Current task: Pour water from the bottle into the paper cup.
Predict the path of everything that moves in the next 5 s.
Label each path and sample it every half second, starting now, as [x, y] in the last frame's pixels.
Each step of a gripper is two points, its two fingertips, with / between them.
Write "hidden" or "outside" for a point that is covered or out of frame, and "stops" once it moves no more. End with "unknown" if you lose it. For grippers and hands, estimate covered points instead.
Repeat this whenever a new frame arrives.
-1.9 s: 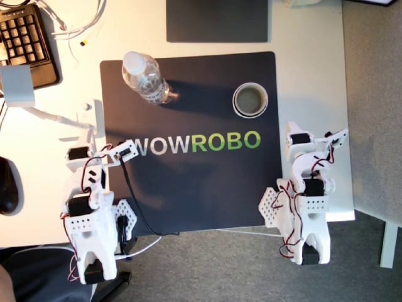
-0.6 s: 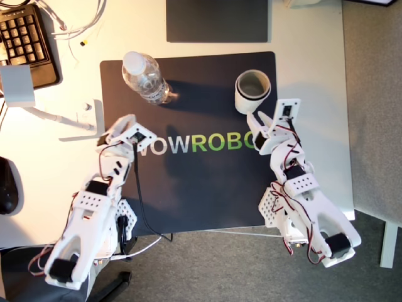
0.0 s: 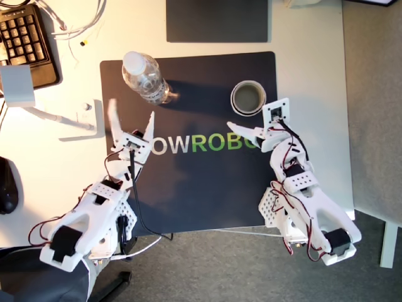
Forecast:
clear plastic water bottle: [147, 79] [147, 79] [146, 78] [159, 77] [160, 61] [155, 63] [153, 59] [152, 48] [154, 49] [158, 50] [157, 53]
white paper cup: [248, 98] [246, 96] [244, 96] [247, 87] [248, 77] [240, 77] [235, 82] [231, 92] [224, 96] [216, 100] [234, 73]
left gripper: [153, 111]/[113, 99] [159, 104]/[94, 110] [167, 74]/[100, 77] [168, 75]/[140, 74] [154, 55]/[150, 44] [158, 58]/[156, 48] [161, 54]/[161, 43] [162, 44]/[161, 32] [167, 46]/[167, 33] [171, 49]/[171, 36] [172, 53]/[172, 41]
right gripper: [227, 123]/[264, 108] [225, 123]/[263, 101] [220, 109]/[259, 88] [225, 96]/[257, 83] [225, 85]/[258, 73] [220, 86]/[250, 64] [216, 91]/[245, 65] [213, 99]/[241, 77] [206, 102]/[234, 78] [198, 105]/[226, 83] [215, 78]/[246, 61]

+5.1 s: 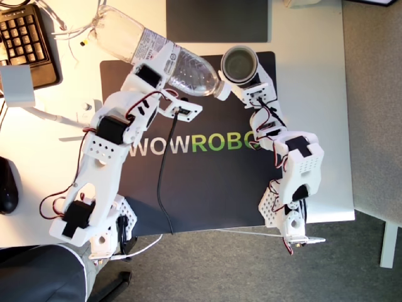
clear plastic water bottle: [157, 54] [157, 54] [163, 49] [171, 49] [174, 49] [172, 50] [170, 51] [168, 53] stops
white paper cup: [239, 66] [239, 76] [247, 84] [240, 96] [235, 102] [233, 99] [232, 97] [233, 95] [235, 94] stops
left gripper: [171, 53]/[172, 42] [171, 53]/[172, 42] [177, 48]/[176, 36] [184, 49]/[183, 37] [187, 49]/[187, 38] [184, 50]/[184, 39] [182, 51]/[182, 40] [180, 53]/[180, 42] stops
right gripper: [219, 71]/[251, 55] [219, 87]/[248, 61] [227, 91]/[257, 70] [221, 102]/[250, 81] [217, 108]/[245, 86] [215, 106]/[243, 84] [213, 104]/[242, 82] [214, 102]/[243, 81] [216, 100]/[245, 80] stops

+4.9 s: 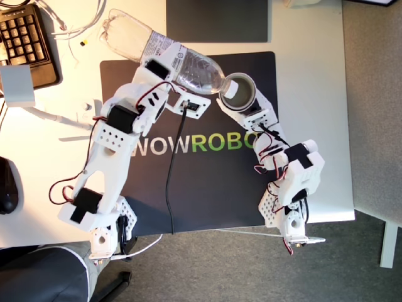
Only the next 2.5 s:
white paper cup: [237, 93] [237, 95] [236, 97] [235, 99] stops
right gripper: [217, 98]/[247, 79] [216, 101]/[246, 81] [215, 104]/[246, 83] [214, 106]/[245, 85] stops

